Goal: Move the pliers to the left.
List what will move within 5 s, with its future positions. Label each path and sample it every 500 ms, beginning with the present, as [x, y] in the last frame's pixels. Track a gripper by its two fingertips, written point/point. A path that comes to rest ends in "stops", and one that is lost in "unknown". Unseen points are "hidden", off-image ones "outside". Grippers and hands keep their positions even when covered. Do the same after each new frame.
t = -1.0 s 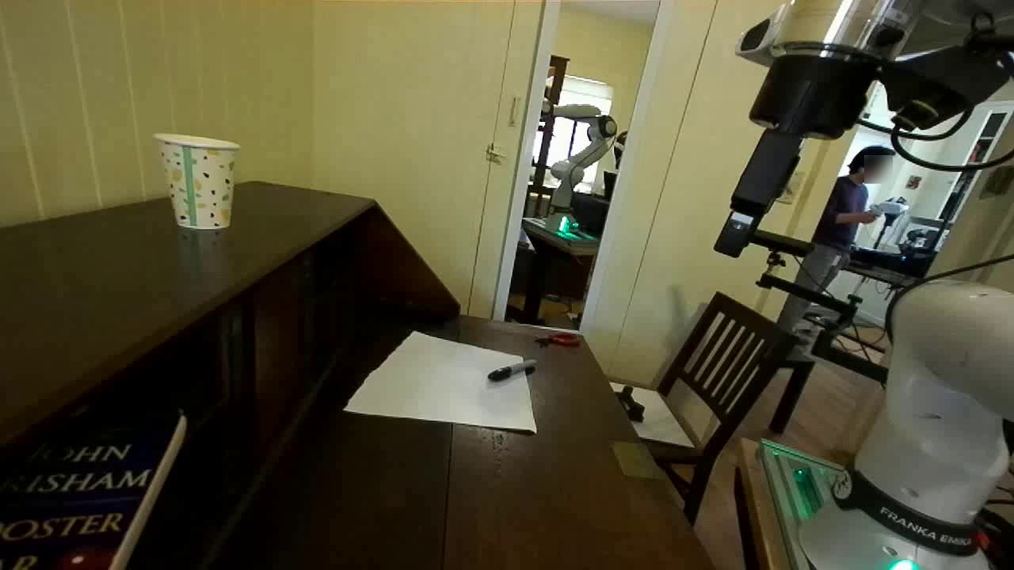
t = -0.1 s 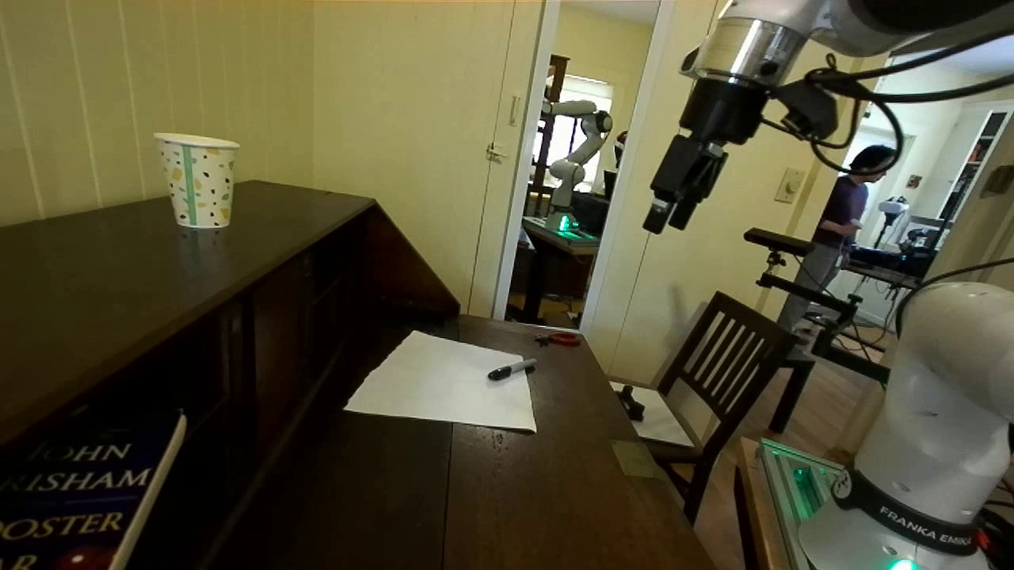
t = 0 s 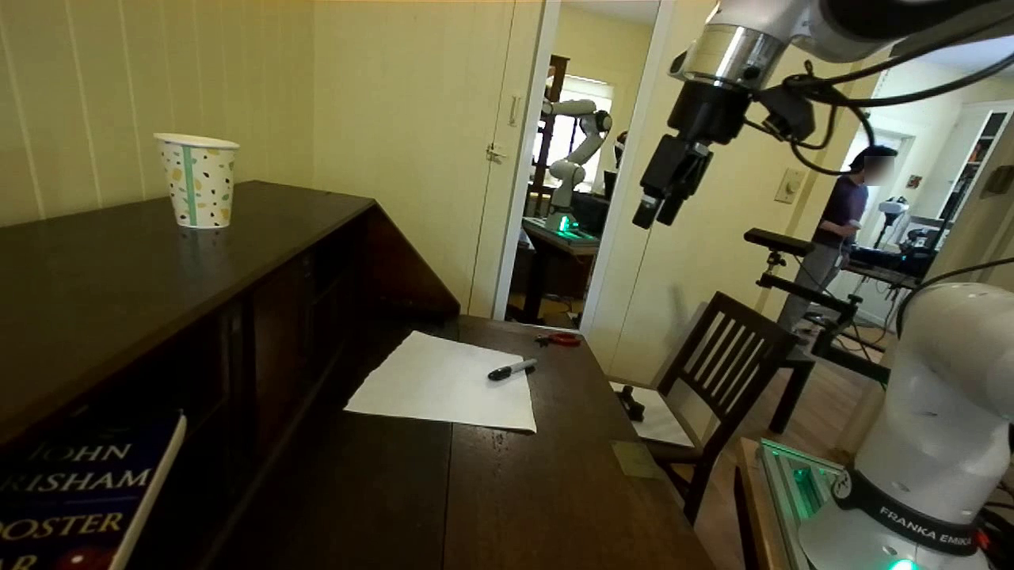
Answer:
gripper: [662, 223]/[639, 226] [611, 216]/[602, 221] [614, 219]/[602, 231] [600, 218]/[597, 231] [597, 254]/[607, 269] [595, 257]/[606, 273] [588, 282]/[604, 298] [587, 297]/[600, 316] [585, 305]/[598, 323] [583, 307]/[596, 325] [575, 320]/[588, 338]

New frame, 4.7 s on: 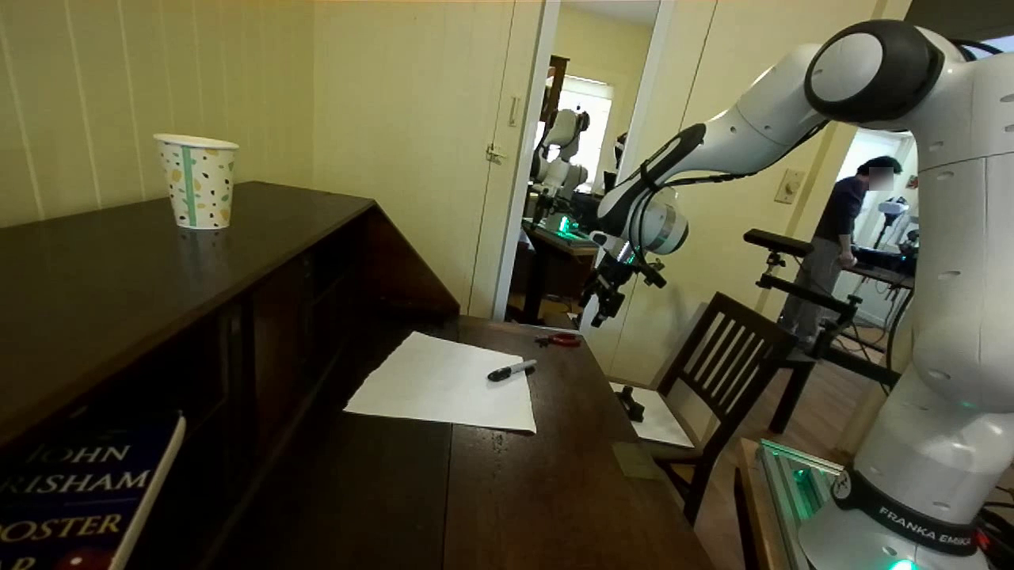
red-handled pliers: [558, 339] [558, 339] [558, 339] [558, 339] [556, 339] [553, 339] [547, 338] [536, 336] [523, 355] [533, 398] [541, 439]
gripper: [583, 308]/[596, 326] [568, 325]/[582, 343] [560, 324]/[573, 342] [563, 327]/[576, 345] [562, 333]/[573, 348] [563, 333]/[571, 343] [553, 324]/[562, 333] [544, 321]/[556, 328] [517, 350]/[535, 358] [525, 393]/[553, 401] [523, 430]/[554, 440]

